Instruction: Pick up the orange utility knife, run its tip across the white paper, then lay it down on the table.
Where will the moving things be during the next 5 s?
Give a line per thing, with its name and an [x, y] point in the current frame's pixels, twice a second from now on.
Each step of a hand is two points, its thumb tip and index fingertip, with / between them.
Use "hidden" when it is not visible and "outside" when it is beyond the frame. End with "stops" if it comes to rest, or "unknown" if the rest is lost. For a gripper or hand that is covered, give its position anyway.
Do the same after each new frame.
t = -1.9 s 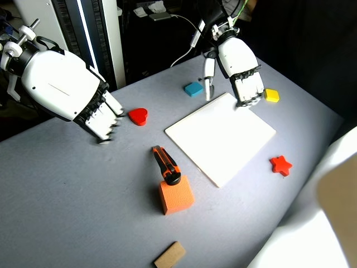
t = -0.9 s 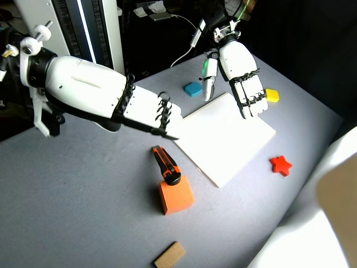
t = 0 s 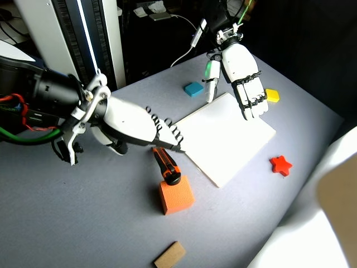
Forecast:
orange foam cube: [176, 195] [176, 195] [176, 195] [176, 195] [167, 201] [157, 208] [153, 213] [149, 219] stops
left robot hand: [123, 152]/[177, 136] [130, 166]/[185, 151] [142, 169]/[191, 155] [150, 171]/[193, 157] [154, 176]/[183, 162] [158, 181]/[172, 168] [165, 178]/[178, 167] [174, 173]/[188, 164] [197, 169]/[211, 158] [220, 167]/[232, 154] [220, 171]/[232, 157]
right robot hand: [209, 102]/[248, 119] [209, 102]/[248, 120] [212, 102]/[252, 119] [213, 102]/[252, 119] [213, 102]/[252, 119] [213, 102]/[253, 118] [216, 103]/[256, 119] [221, 104]/[261, 120] [229, 105]/[269, 119] [237, 106]/[277, 118] [237, 106]/[276, 118]

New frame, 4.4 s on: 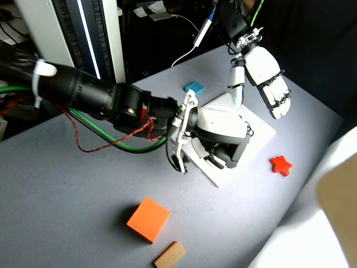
left robot hand: [220, 166]/[232, 154] [220, 170]/[232, 156] [221, 174]/[232, 159] [212, 178]/[224, 163] [203, 182]/[216, 167] [193, 169]/[206, 155] [169, 154]/[185, 140] [154, 153]/[176, 140] [150, 160]/[179, 147] [147, 166]/[182, 155] [144, 163]/[174, 152]
right robot hand: [237, 106]/[277, 118] [237, 106]/[276, 118] [237, 106]/[276, 118] [236, 106]/[274, 119] [235, 107]/[273, 119] [227, 107]/[266, 121] [206, 107]/[245, 126] [197, 107]/[234, 128] [197, 107]/[235, 128] [197, 107]/[235, 128] [197, 107]/[227, 125]

